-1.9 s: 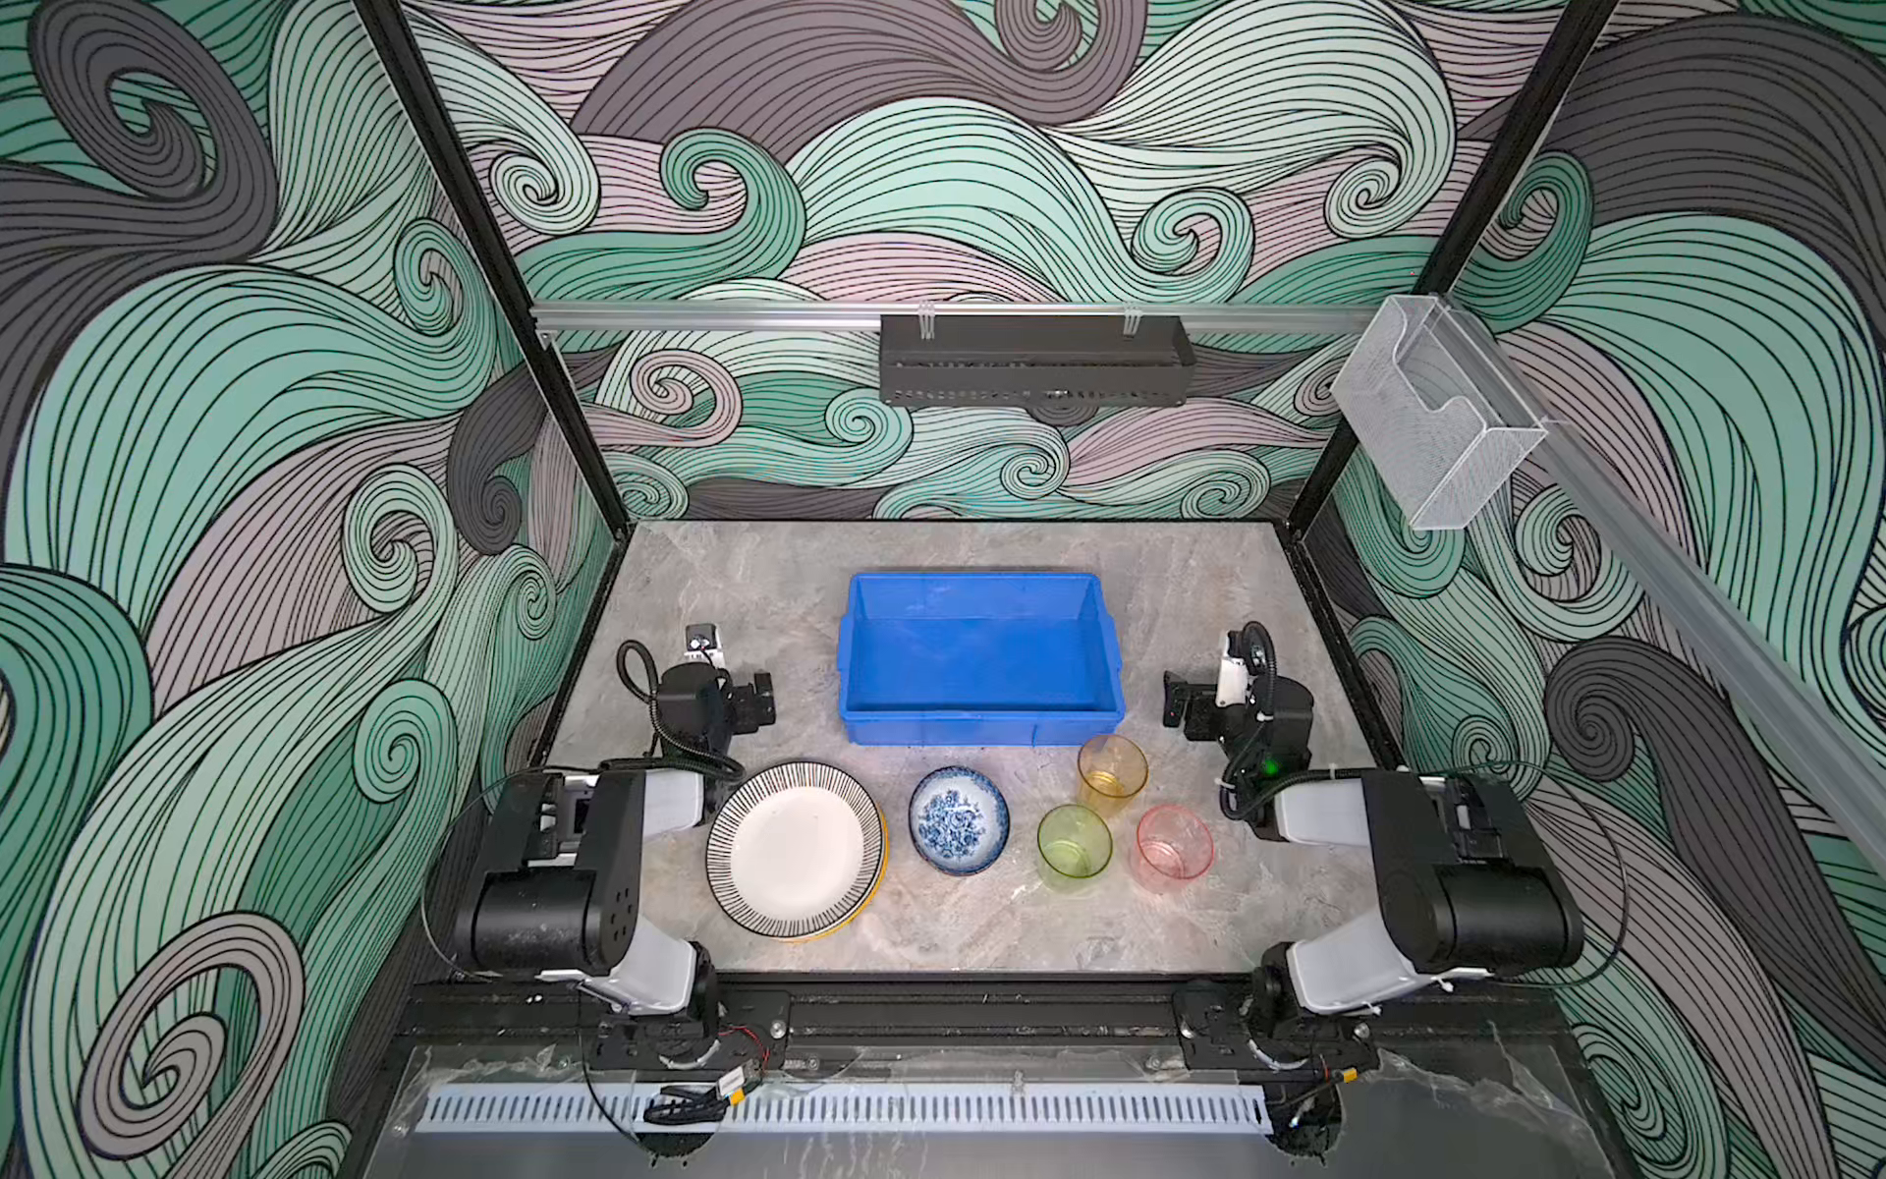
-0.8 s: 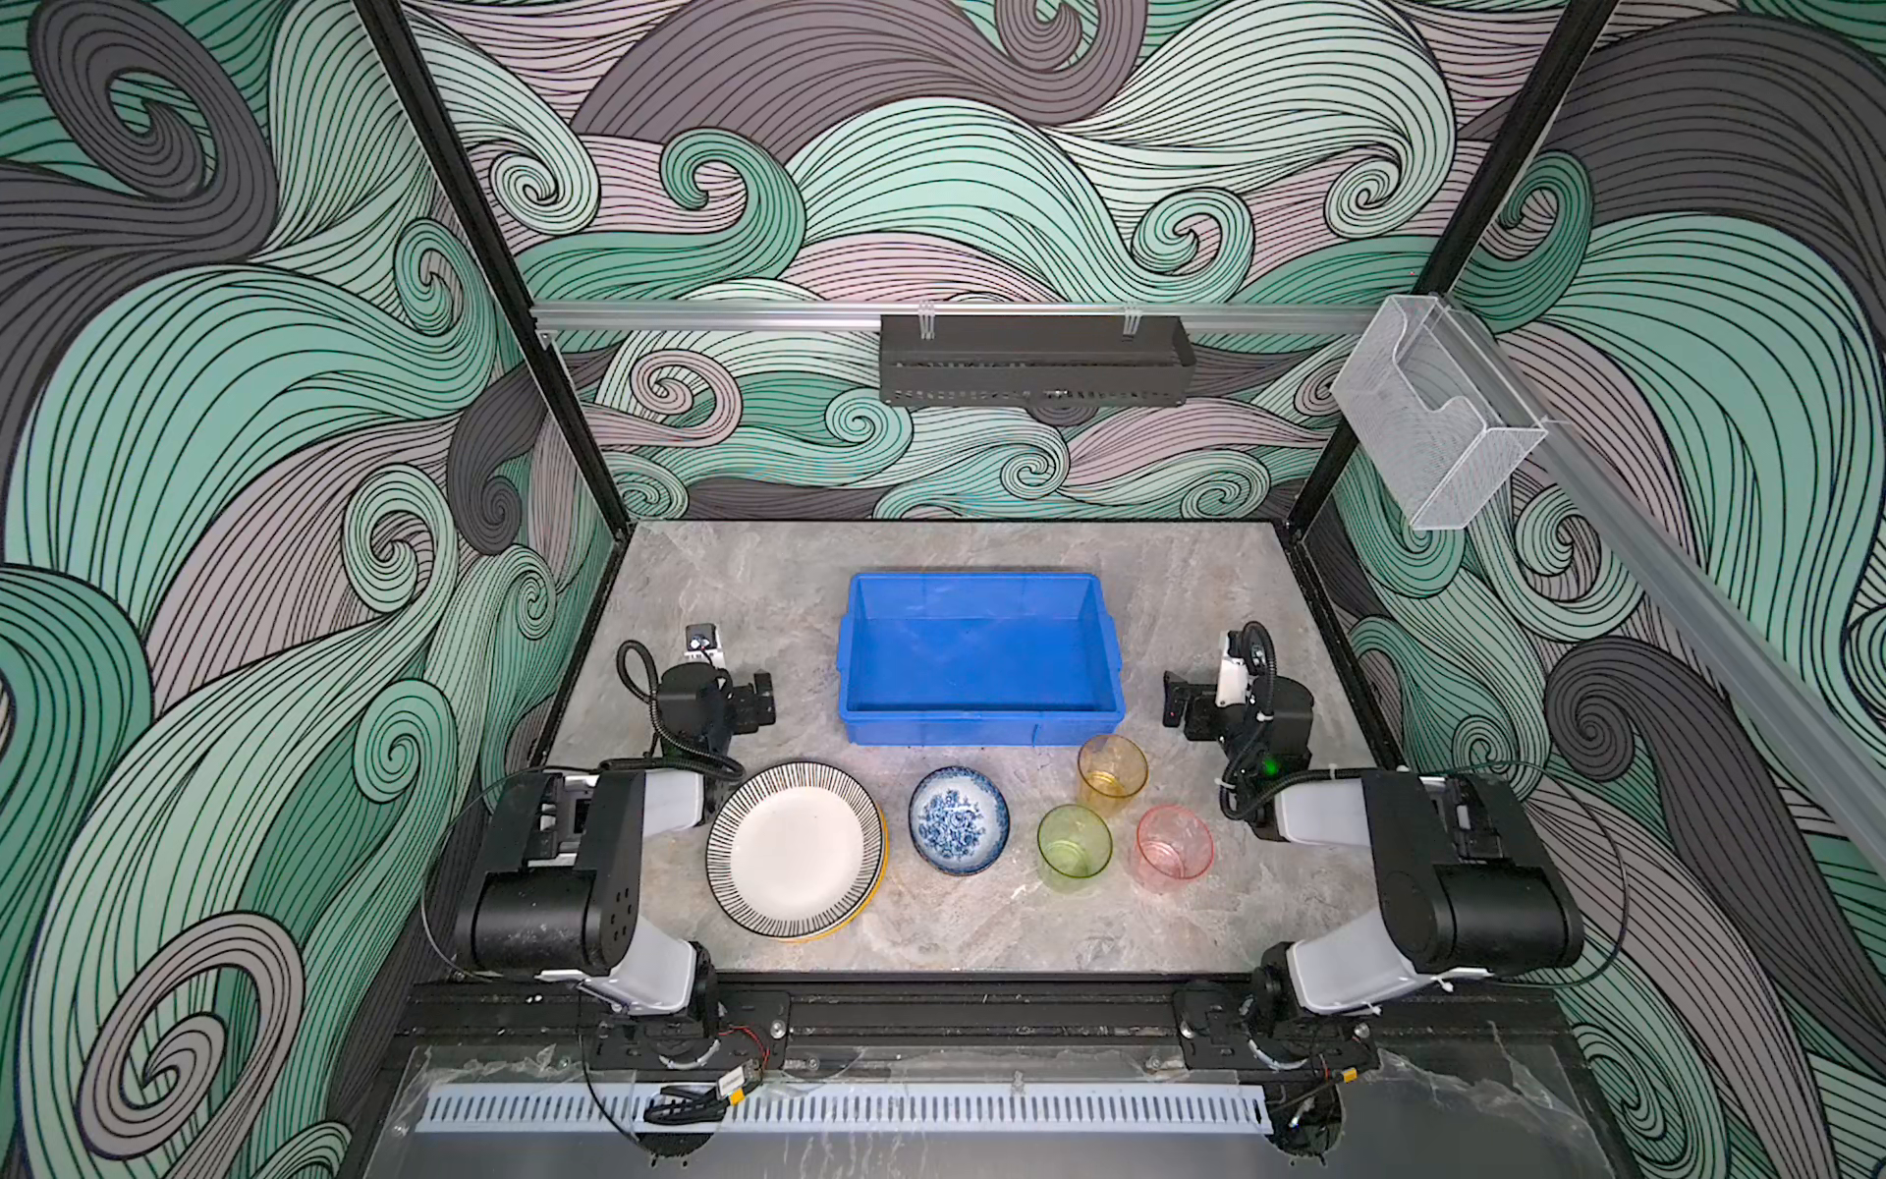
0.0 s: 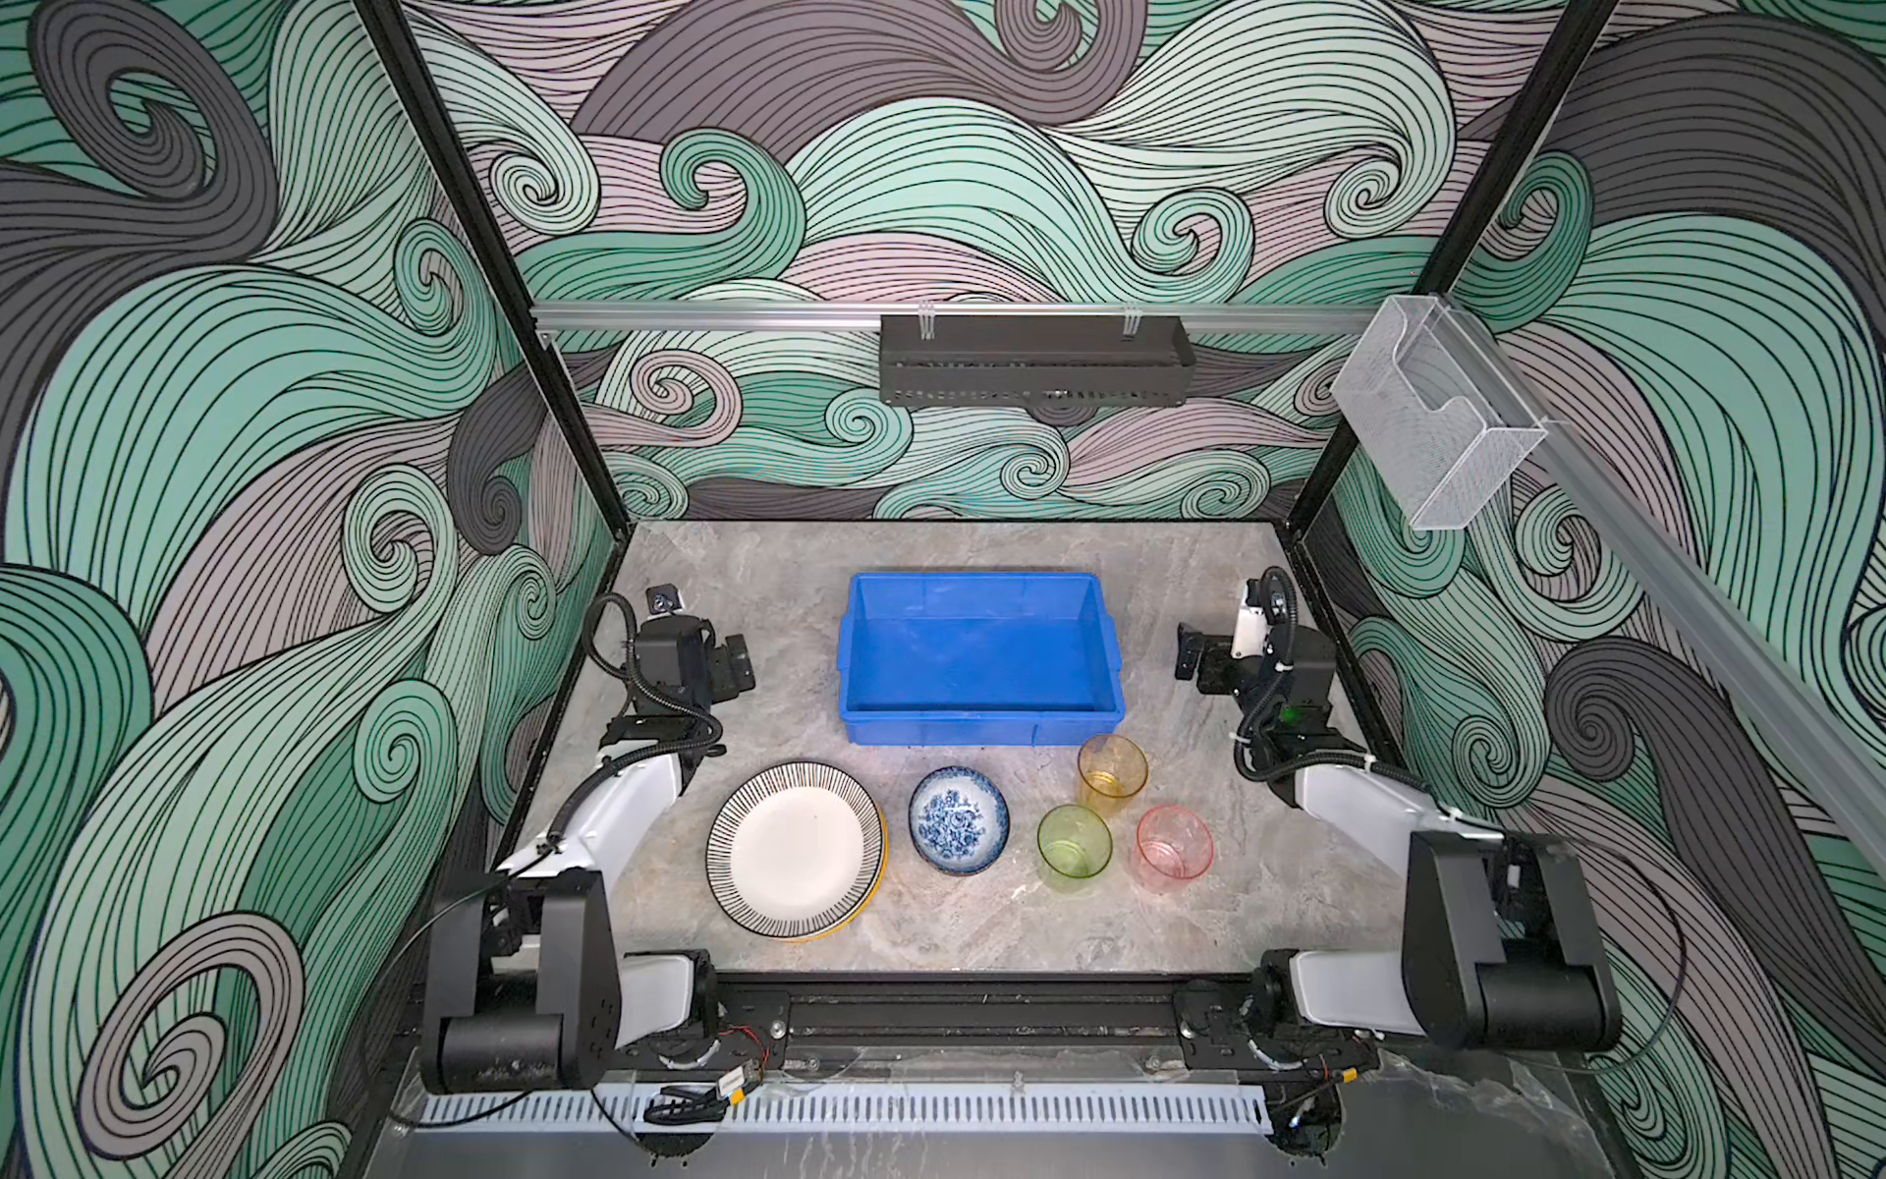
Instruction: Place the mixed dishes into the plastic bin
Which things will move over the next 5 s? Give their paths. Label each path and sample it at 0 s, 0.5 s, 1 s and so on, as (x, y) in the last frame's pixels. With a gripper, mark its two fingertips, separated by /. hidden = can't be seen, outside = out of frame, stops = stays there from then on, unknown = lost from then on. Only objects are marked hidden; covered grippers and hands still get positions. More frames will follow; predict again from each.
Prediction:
robot's left gripper: (658, 664)/(729, 645) (640, 651)/(714, 622) (650, 689)/(724, 656) (673, 754)/(730, 724) (685, 814)/(734, 782) (685, 834)/(732, 797) (685, 860)/(724, 829) (692, 873)/(730, 842) (694, 885)/(729, 856) stops
robot's right gripper: (1180, 628)/(1252, 630) (1184, 595)/(1258, 598) (1096, 613)/(1160, 605) (1001, 639)/(1060, 613) (916, 694)/(966, 656) (856, 745)/(899, 711) (842, 777)/(877, 749) (856, 784)/(877, 769) (860, 785)/(873, 774) (863, 795)/(874, 784) (862, 791)/(865, 788)

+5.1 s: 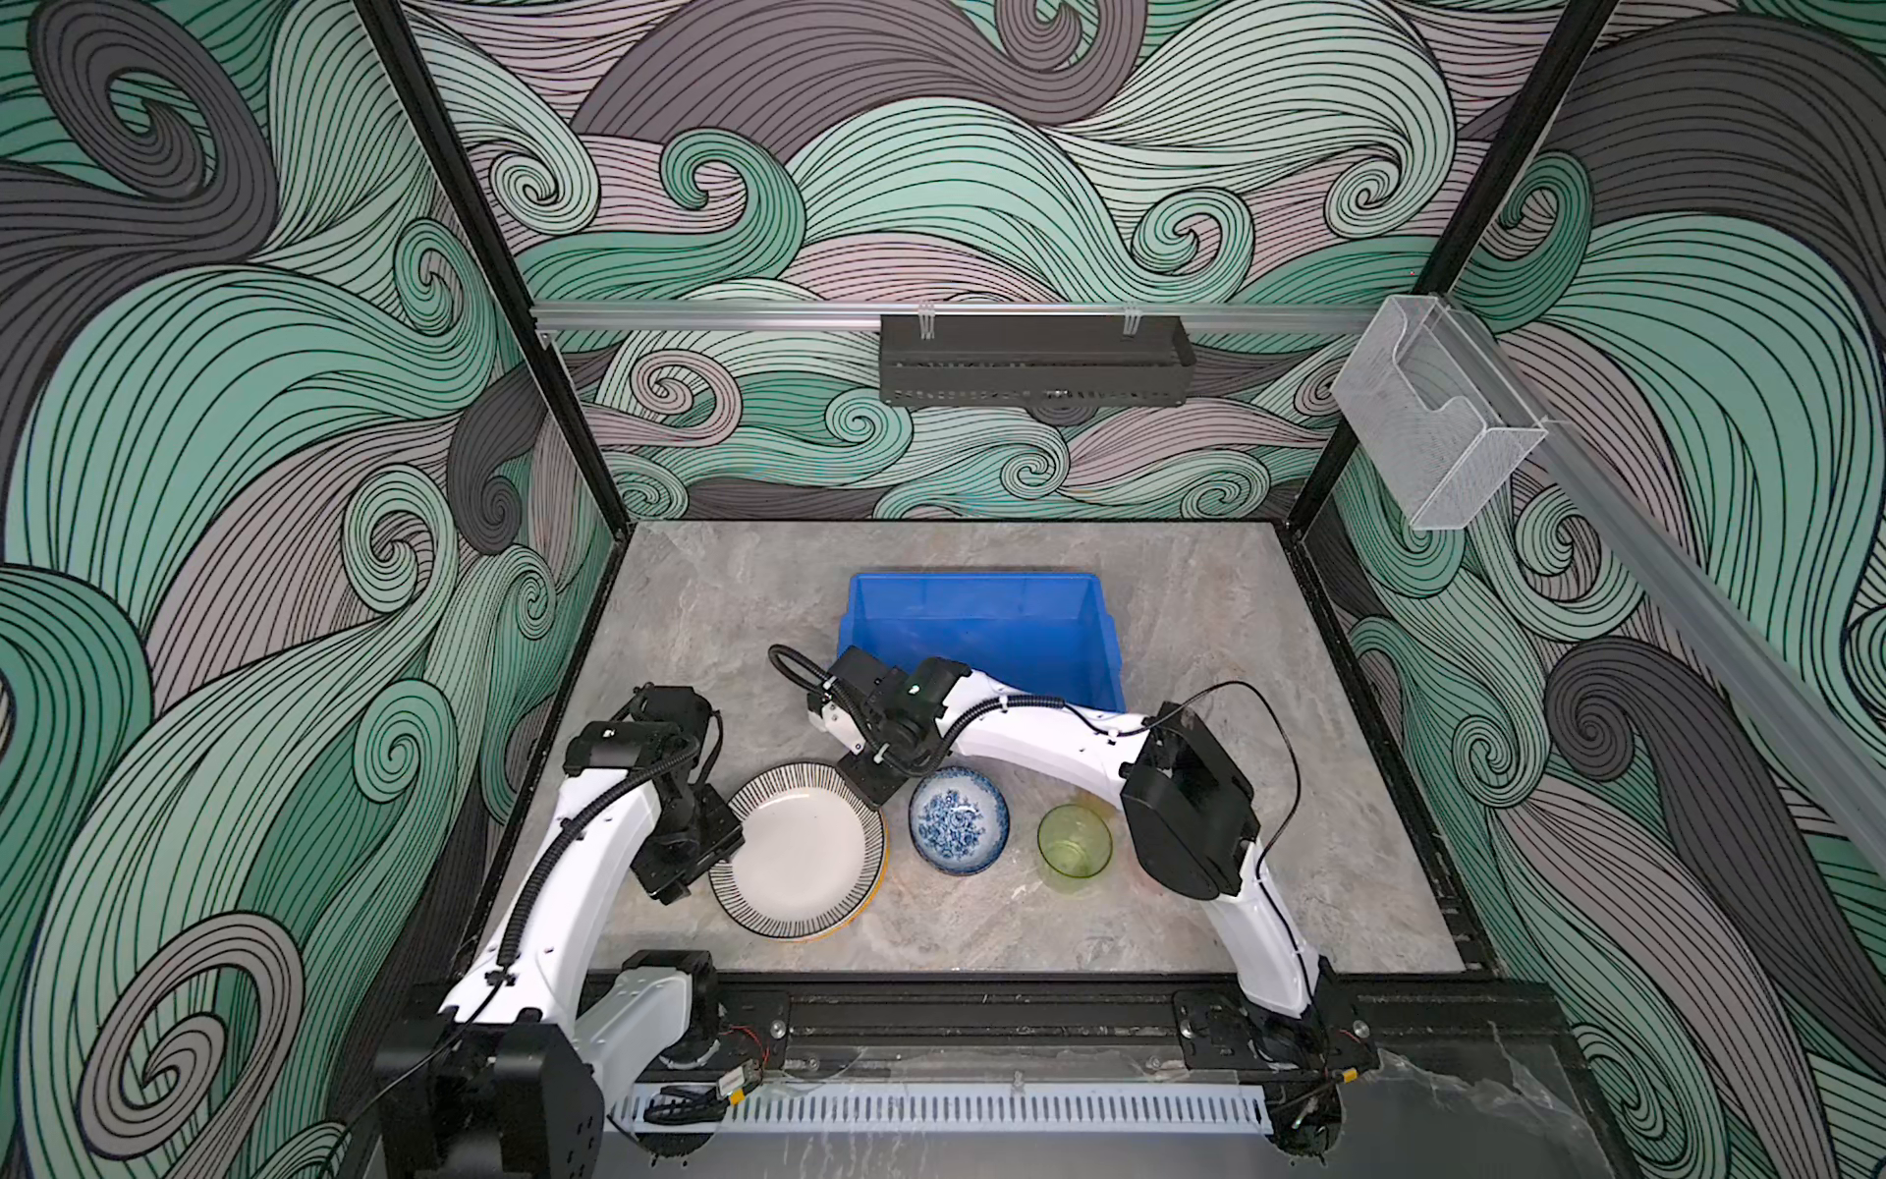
robot's left gripper: (691, 891)/(727, 861) (703, 894)/(732, 870) (709, 898)/(736, 876) (713, 903)/(740, 881) (713, 910)/(743, 885) (709, 915)/(741, 890) (711, 919)/(738, 898) (709, 922)/(735, 902) (716, 930)/(735, 912) (716, 924)/(725, 915) (711, 904)/(716, 899)

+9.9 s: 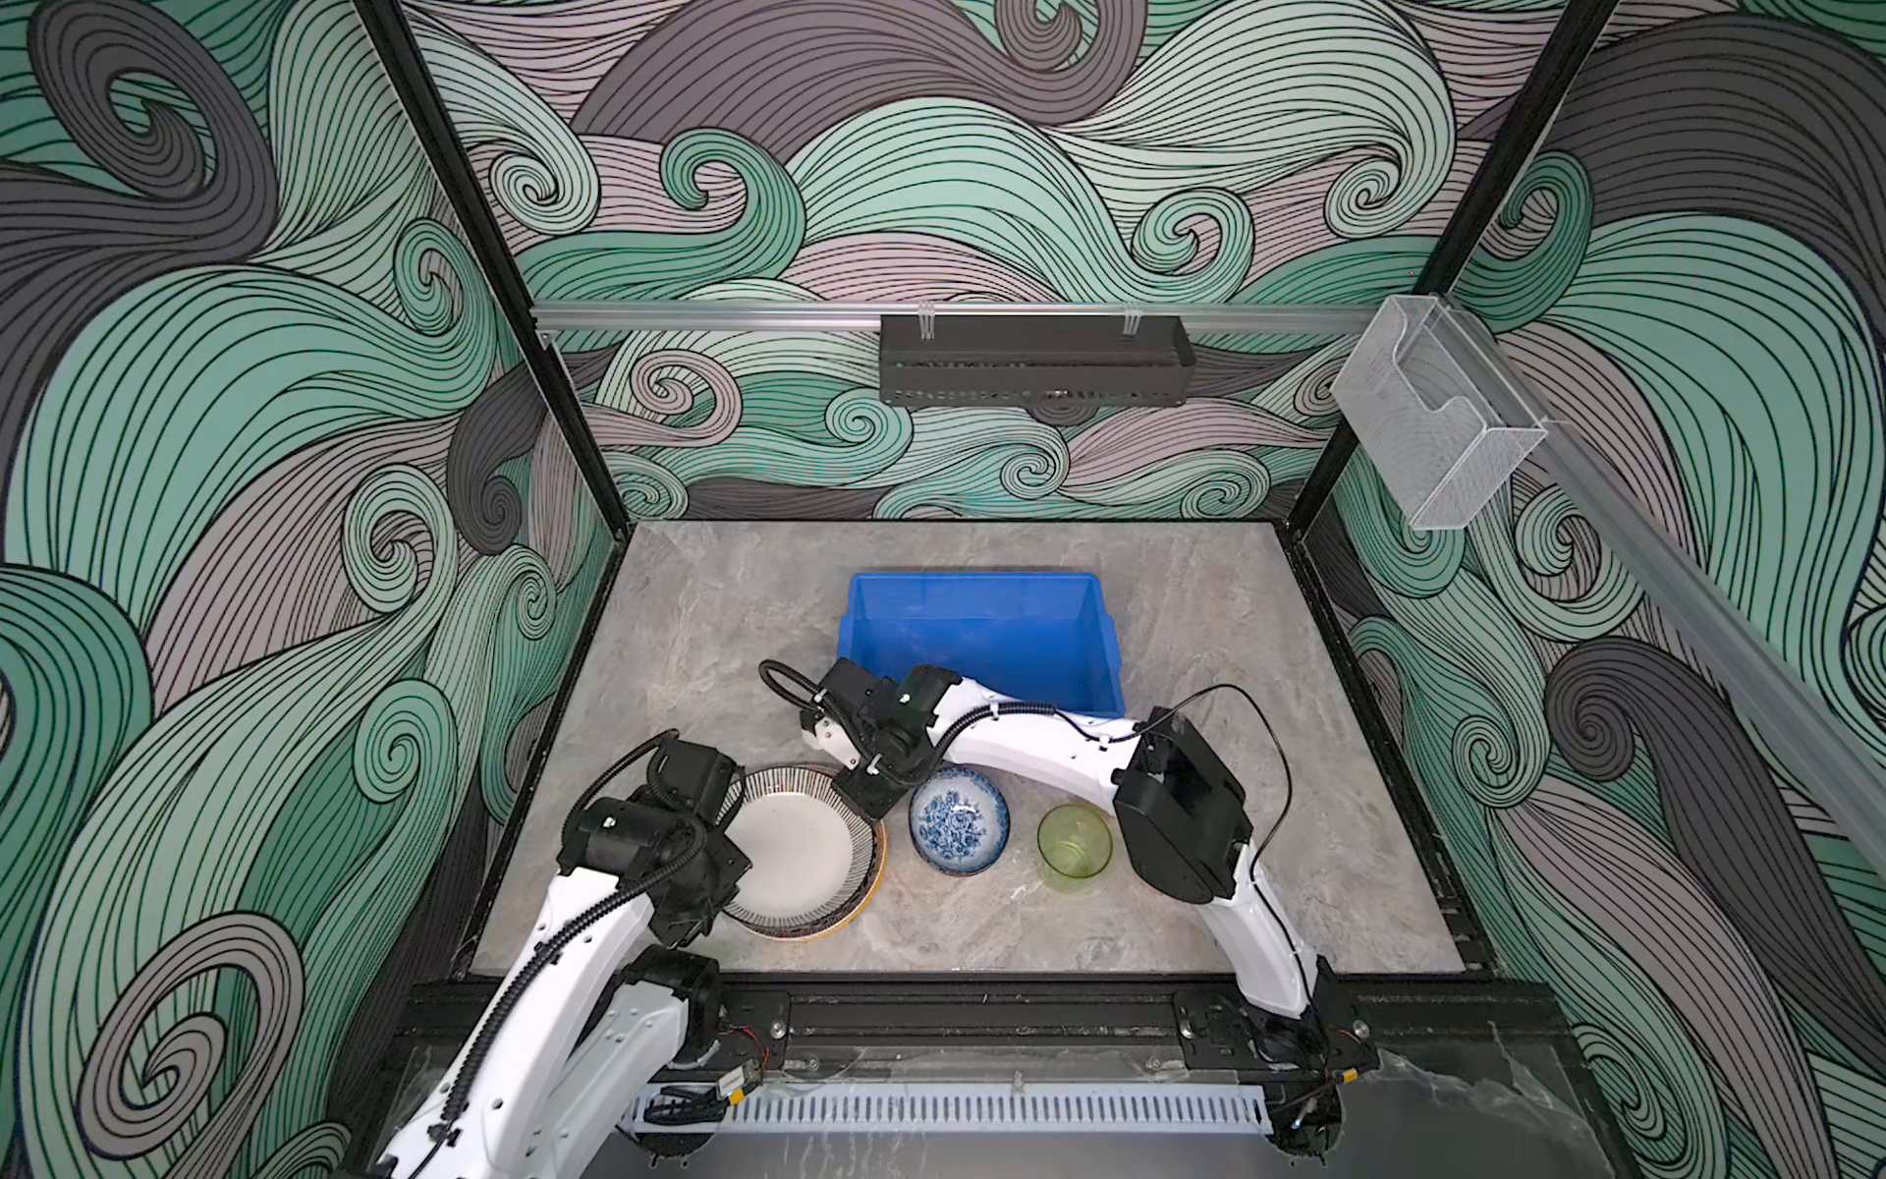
white plate with striped rim: (787, 846) (784, 843) (784, 843) (772, 843) (775, 805) (784, 755) (824, 679) (866, 619) (919, 594) (941, 608) (957, 624)
robot's left gripper: (716, 903)/(720, 899) (717, 897)/(718, 895) (715, 887)/(716, 887) (707, 879)/(707, 878) (699, 837)/(699, 836) (707, 779)/(708, 779) (746, 693)/(746, 692) (796, 630)/(797, 629) (856, 599)/(857, 598) (886, 616)/(887, 616) (900, 629)/(901, 629)
robot's right gripper: (857, 811)/(862, 807) (855, 819)/(867, 806) (854, 797)/(869, 781) (858, 753)/(874, 737) (895, 692)/(917, 676) (974, 645)/(1005, 634) (1034, 623)/(1067, 619) (1066, 612)/(1099, 613) stops

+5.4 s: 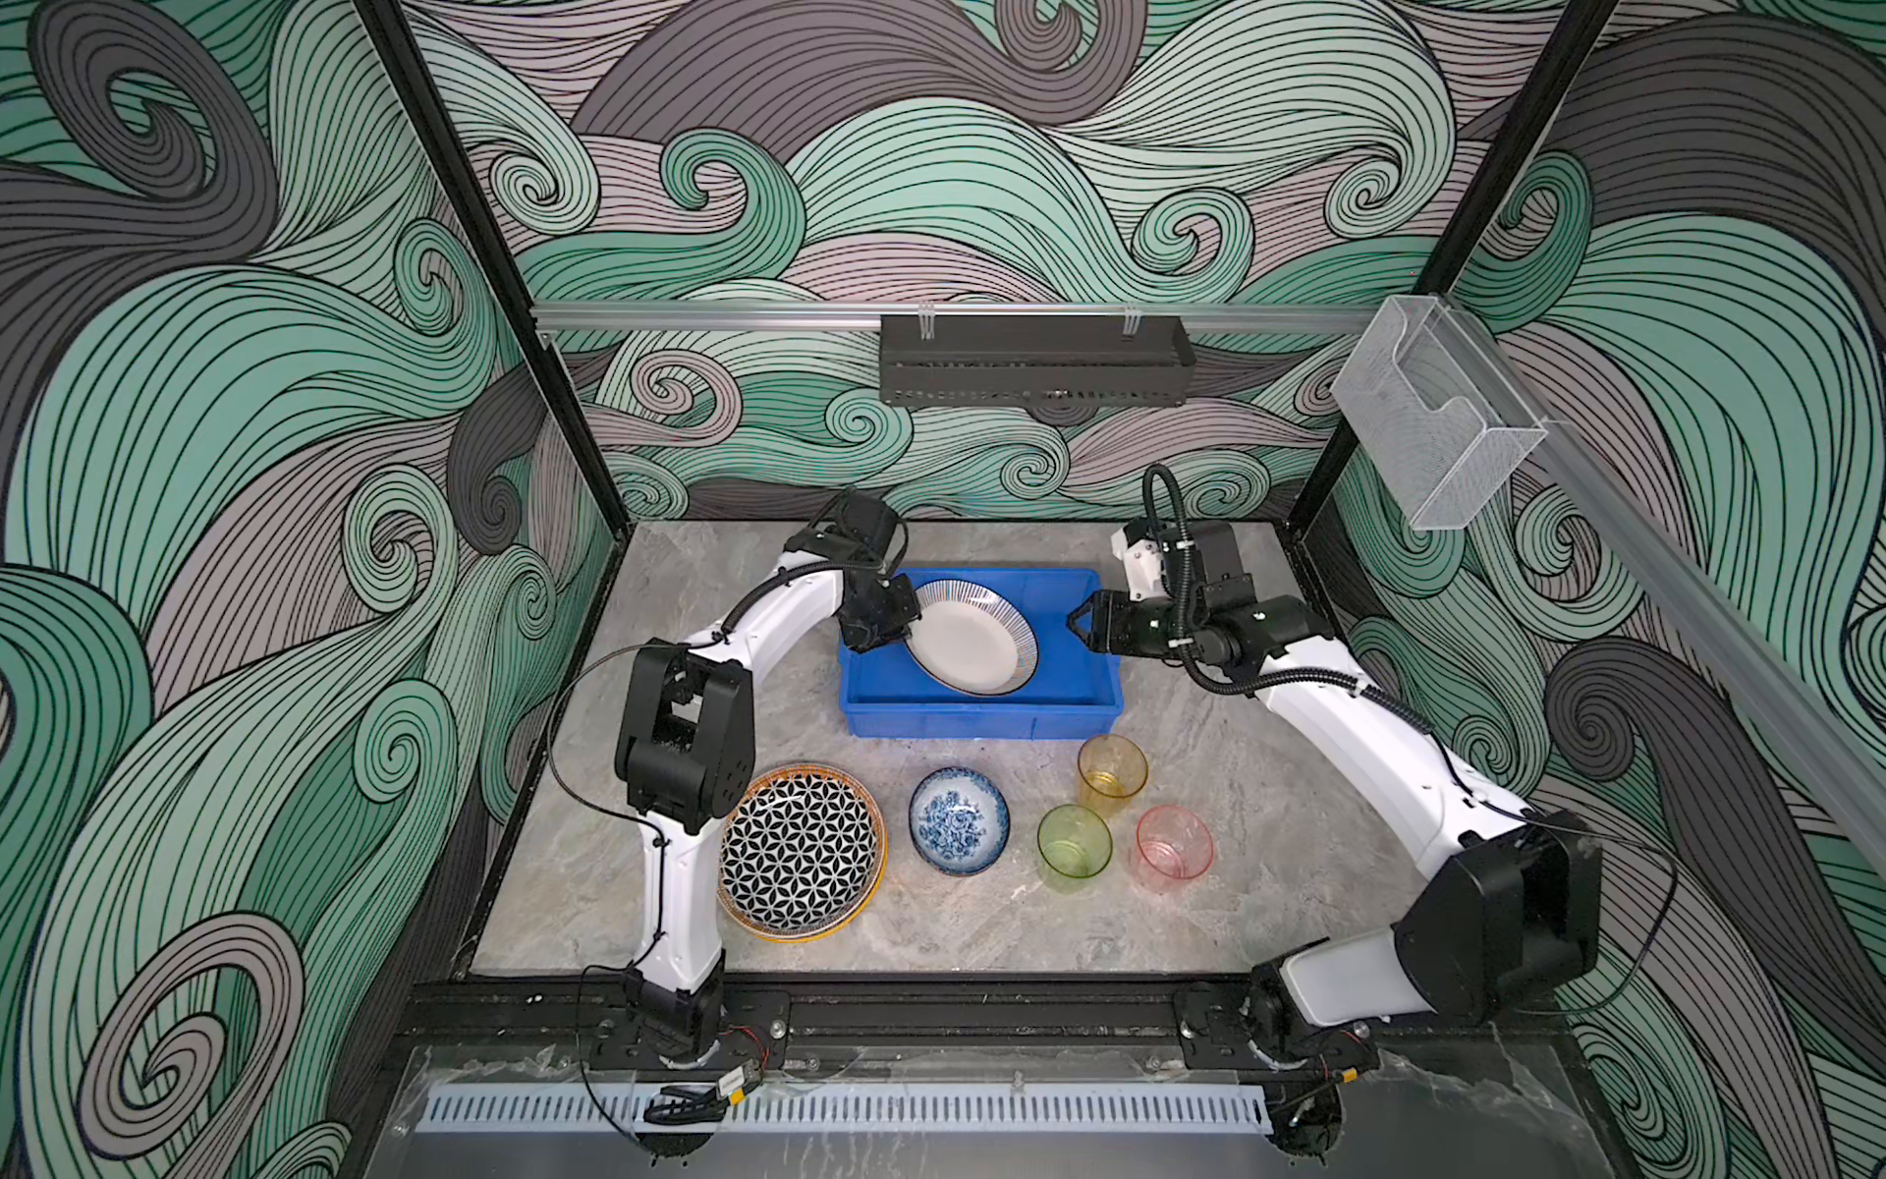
robot's left gripper: (910, 635)/(910, 635) (913, 641)/(914, 641) (915, 645)/(916, 644) (932, 645)/(932, 645) (944, 650)/(944, 650) (943, 650)/(944, 650) (912, 647)/(912, 647) (907, 653)/(908, 653) (891, 661)/(893, 660) (879, 670)/(885, 668) (879, 671)/(887, 668)
robot's right gripper: (1068, 621)/(1099, 625) (1067, 624)/(1098, 629) (1067, 636)/(1099, 640) (1069, 640)/(1102, 644) (1070, 646)/(1103, 650) (1070, 647)/(1102, 651) (1068, 648)/(1101, 653) (1060, 653)/(1092, 657) (1055, 657)/(1088, 659) stops

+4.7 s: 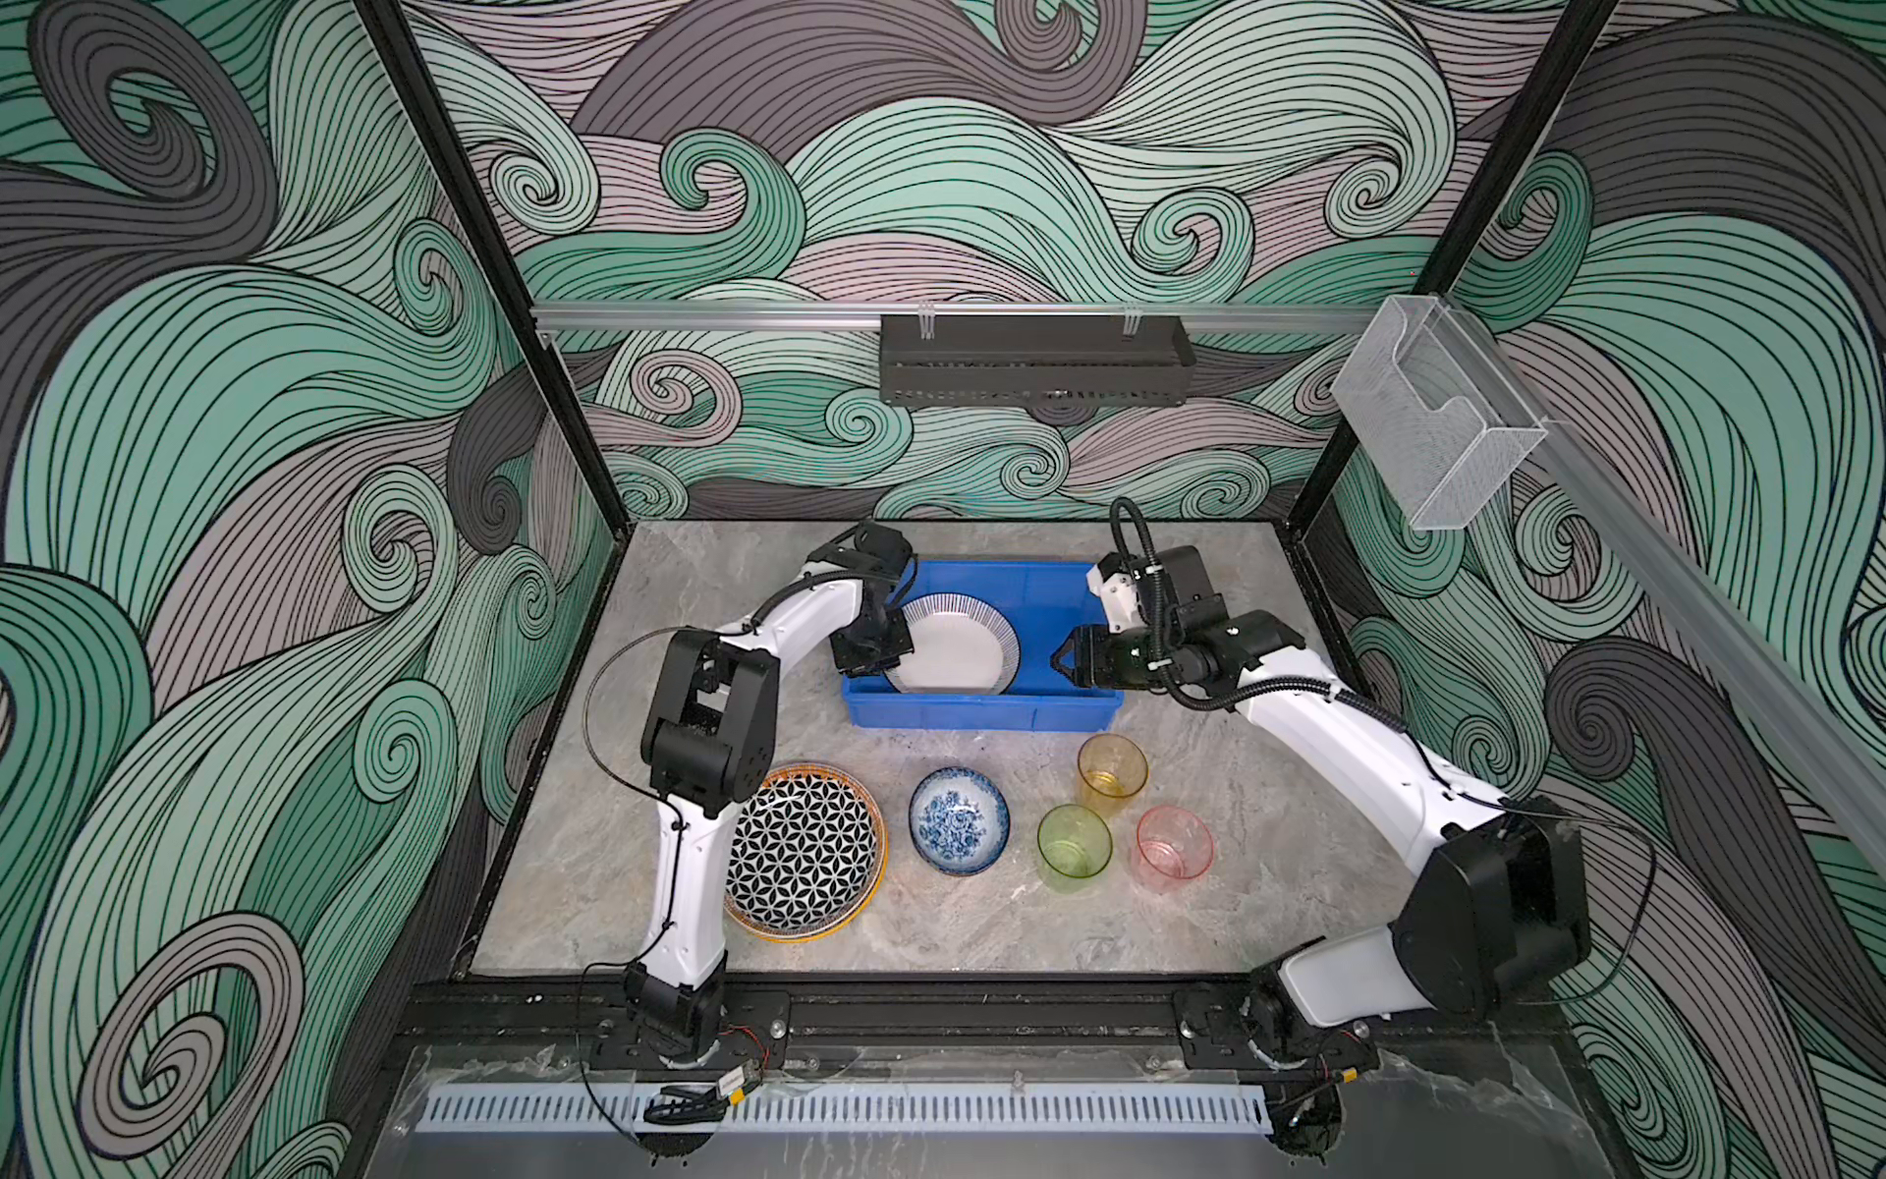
robot's left gripper: (879, 672)/(886, 670) (881, 659)/(889, 656) (862, 647)/(872, 644) (808, 694)/(820, 690) (759, 780)/(774, 775) (739, 847)/(760, 838) (735, 880)/(758, 869) (733, 898)/(757, 884) (732, 917)/(758, 902) (729, 943)/(756, 926) (734, 947)/(760, 928)
robot's right gripper: (1052, 662)/(1084, 664) (1047, 669)/(1079, 670) (1011, 673)/(1044, 667) (955, 698)/(986, 681) (894, 745)/(919, 723) (854, 781)/(877, 757) (855, 788)/(873, 771) (857, 790)/(867, 780) stops

